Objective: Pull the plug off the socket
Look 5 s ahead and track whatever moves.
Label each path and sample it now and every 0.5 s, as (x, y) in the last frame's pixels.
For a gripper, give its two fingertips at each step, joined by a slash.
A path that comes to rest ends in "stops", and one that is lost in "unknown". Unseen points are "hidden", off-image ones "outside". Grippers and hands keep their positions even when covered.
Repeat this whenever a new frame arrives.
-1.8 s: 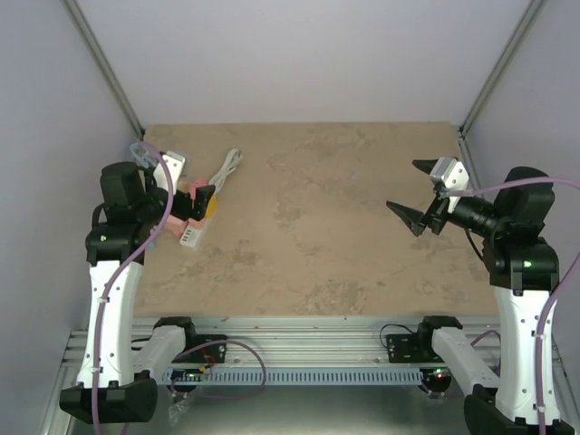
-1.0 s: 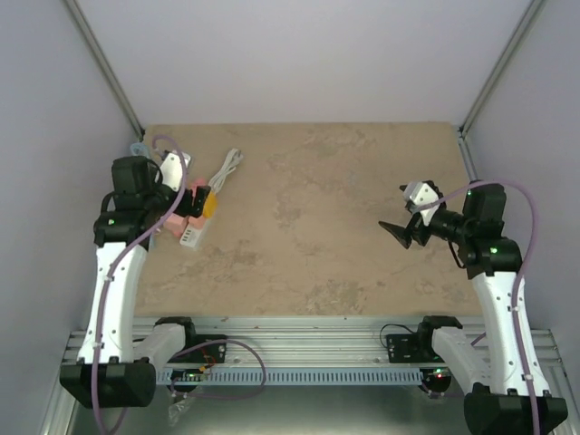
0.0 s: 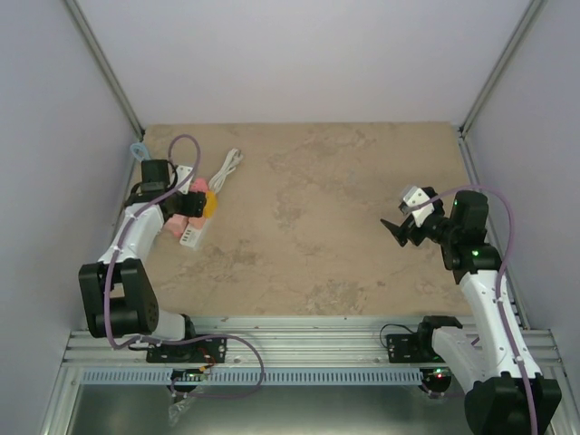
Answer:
white power strip: (198, 218) (199, 218) (201, 218) (217, 226) (239, 233) (268, 244) (283, 255) (295, 264) stops
small salmon-pink plug: (197, 221) (197, 221) (199, 221) (215, 228) (238, 234) (267, 244) (282, 254) (295, 263) stops
yellow cube adapter: (207, 206) (207, 205) (210, 206) (229, 215) (254, 223) (285, 234) (299, 243) (310, 251) stops
bright pink adapter: (199, 188) (201, 188) (207, 190) (225, 199) (253, 211) (285, 222) (297, 230) (307, 237) stops
robot's left gripper: (181, 197)/(205, 202) (190, 196)/(205, 199) (202, 198)/(208, 200) (219, 206)/(224, 209) (247, 216)/(251, 219) (278, 226)/(282, 231) (307, 241)/(310, 249) (302, 222)/(310, 251) (271, 226)/(284, 256) (271, 249)/(282, 279) (280, 250)/(291, 279)
robot's right gripper: (383, 220)/(407, 192) (383, 220)/(407, 191) (383, 219)/(406, 191) (383, 220)/(406, 193) (382, 220)/(406, 193) (382, 222)/(405, 194) (382, 223)/(405, 195) (380, 224)/(403, 196) (360, 245)/(371, 210) (354, 248)/(361, 214) (361, 239)/(373, 206)

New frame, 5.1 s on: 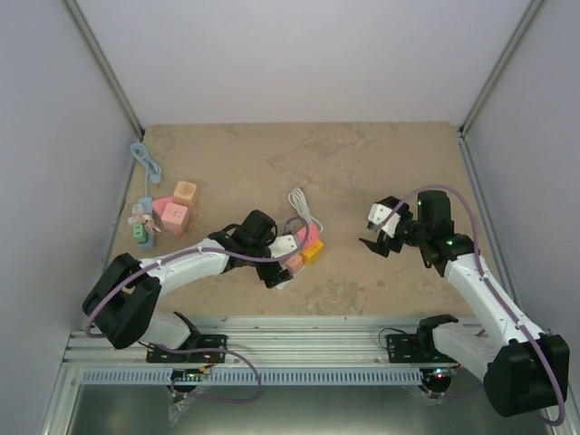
white power strip: (295, 264) (295, 264) (295, 263) (300, 262) (304, 261) (307, 263) (308, 263) (307, 263) (308, 257) (308, 250) (307, 250)
small salmon-pink plug: (295, 263) (295, 263) (295, 262) (299, 259) (303, 258) (306, 261) (306, 261) (305, 260) (306, 252) (306, 245) (306, 245)
yellow cube adapter: (310, 251) (310, 251) (310, 250) (317, 250) (321, 252) (324, 258) (324, 259) (323, 258) (322, 253) (322, 247) (321, 247)
bright pink adapter: (307, 237) (307, 237) (307, 236) (315, 236) (323, 239) (331, 249) (332, 252) (332, 251) hidden hidden hidden
robot's left gripper: (280, 249)/(292, 278) (279, 259)/(290, 288) (278, 264)/(286, 287) (279, 263)/(285, 281) (282, 258)/(286, 277) (282, 257)/(283, 275) (281, 257)/(282, 275) (279, 254)/(281, 272) (283, 243)/(283, 262) (284, 237)/(285, 255) (285, 237)/(286, 255)
robot's right gripper: (361, 239)/(373, 205) (362, 238)/(374, 205) (362, 238)/(375, 205) (360, 240)/(370, 206) (352, 249)/(355, 212) (336, 258)/(334, 224) (335, 261)/(333, 232) (327, 258)/(324, 231) (319, 254)/(316, 226) (312, 256)/(310, 230) (307, 252)/(306, 234)

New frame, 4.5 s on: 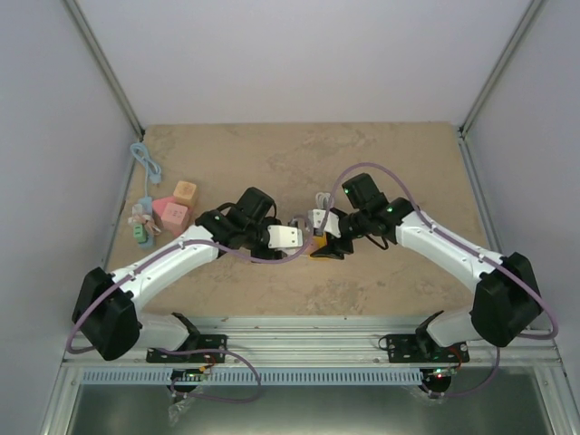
white power strip: (308, 250) (307, 250) (306, 250) (305, 249) (305, 249) (306, 247) (309, 242) (312, 237) (314, 233) stops
small salmon-pink plug: (306, 245) (306, 245) (306, 246) (306, 246) (306, 245) (308, 243) (310, 239) (312, 235) (314, 230) stops
yellow cube adapter: (322, 247) (321, 247) (320, 247) (319, 247) (319, 246) (320, 245) (322, 241) (324, 237) (326, 234) stops
bright pink adapter: hidden hidden hidden (333, 242) (333, 244) (336, 242) (338, 240) (341, 237) (344, 233) stops
robot's left gripper: (284, 236)/(285, 255) (284, 237)/(286, 256) (283, 237)/(284, 255) (283, 235)/(284, 255) (282, 235)/(283, 254) (282, 233)/(283, 252) (283, 232)/(283, 251) (287, 217)/(288, 252) (287, 197)/(290, 236) (295, 207)/(294, 244) (299, 212)/(298, 242)
robot's right gripper: (312, 255)/(309, 230) (307, 251)/(306, 235) (307, 255)/(305, 233) (317, 251)/(316, 219) (325, 258)/(323, 222) (327, 260)/(326, 228) (327, 255)/(327, 232) (330, 253)/(330, 230) (336, 245)/(338, 222) (333, 244)/(333, 221) (333, 244)/(333, 221)

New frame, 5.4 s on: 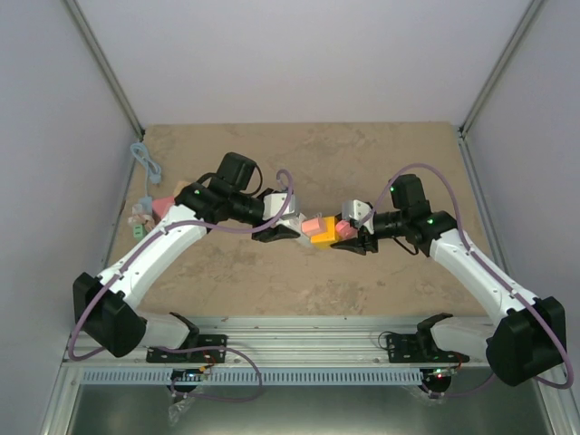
white power strip: (312, 232) (309, 236) (305, 238) (302, 239) (303, 241) (304, 240) (306, 240) (306, 238) stops
small salmon-pink plug: (314, 227) (311, 230) (307, 231) (303, 234) (302, 236) (304, 235) (306, 234) (306, 232) (301, 231) (303, 229) (305, 228)
yellow cube adapter: (324, 232) (321, 236) (316, 238) (312, 239) (313, 242) (315, 241) (316, 240) (316, 238) (312, 237) stops
bright pink adapter: (345, 229) (342, 231) (337, 230) (331, 231) hidden hidden hidden hidden hidden hidden hidden
robot's left gripper: (299, 216)/(299, 236) (298, 216)/(298, 236) (291, 219)/(292, 238) (288, 225)/(289, 244) (288, 226)/(290, 245) (290, 225)/(291, 244) (291, 223)/(293, 242) stops
robot's right gripper: (332, 244)/(332, 221) (332, 246)/(332, 219) (331, 249)/(330, 211) (313, 243)/(311, 217) (306, 242)/(304, 231) (307, 241)/(306, 232) (310, 240)/(309, 231) (311, 237)/(310, 227) stops

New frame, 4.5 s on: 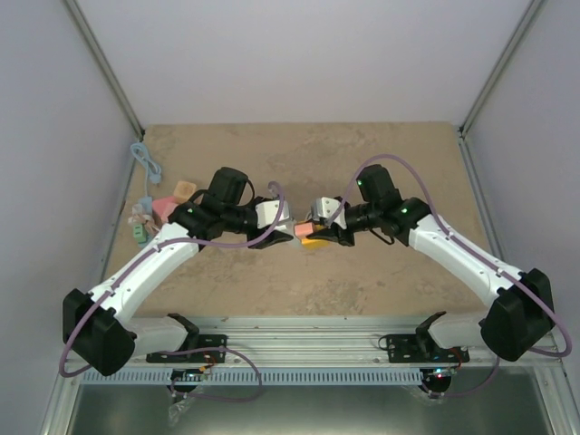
white power strip: (304, 236) (302, 236) (301, 236) (300, 237) (293, 236) (286, 236) (283, 236) (283, 237) (283, 239) (284, 242) (285, 245)
small salmon-pink plug: (304, 229) (305, 228) (307, 227) (309, 227) (346, 208) (384, 188) (406, 184) (413, 194) (420, 204) stops
yellow cube adapter: (314, 236) (312, 236) (310, 237) (307, 237) (300, 236) (293, 234) (290, 235) (291, 236) (291, 238) (292, 241) (294, 244)
bright pink adapter: hidden hidden hidden (326, 232) (319, 228) (312, 223) (309, 222) (309, 224) (309, 225) (311, 229) (313, 234)
robot's left gripper: (288, 218)/(291, 237) (289, 219)/(291, 239) (287, 222)/(289, 241) (284, 221)/(287, 240) (277, 222)/(280, 241) (267, 224)/(273, 241) (265, 228)/(271, 244) (265, 228)/(272, 245) (265, 229)/(272, 246) (267, 230)/(272, 247) (268, 235)/(272, 253)
robot's right gripper: (309, 234)/(308, 224) (308, 234)/(307, 225) (310, 236)/(308, 226) (314, 231)/(313, 221) (348, 200)/(350, 190) (385, 182)/(391, 177) (409, 189)/(414, 188) (414, 201)/(419, 202) (415, 201)/(431, 204) (411, 183)/(436, 177) (350, 207)/(361, 175)

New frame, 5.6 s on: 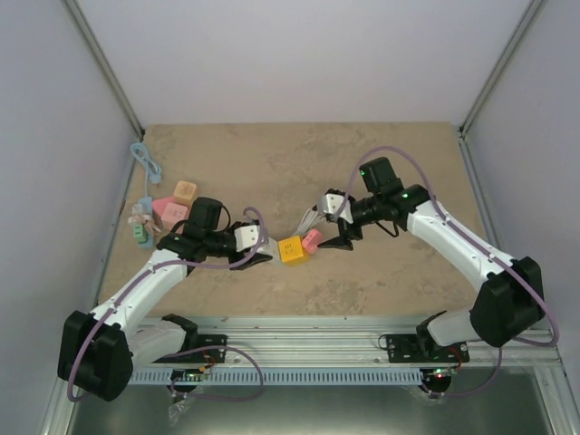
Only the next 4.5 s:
robot's right gripper: (319, 246)/(314, 210) (304, 262)/(295, 228) (302, 268)/(293, 236) (299, 264)/(293, 240) (299, 262)/(293, 241) (299, 258)/(295, 237) (297, 258)/(293, 238) (298, 256)/(293, 237) (301, 254)/(296, 234) (302, 254)/(298, 233)

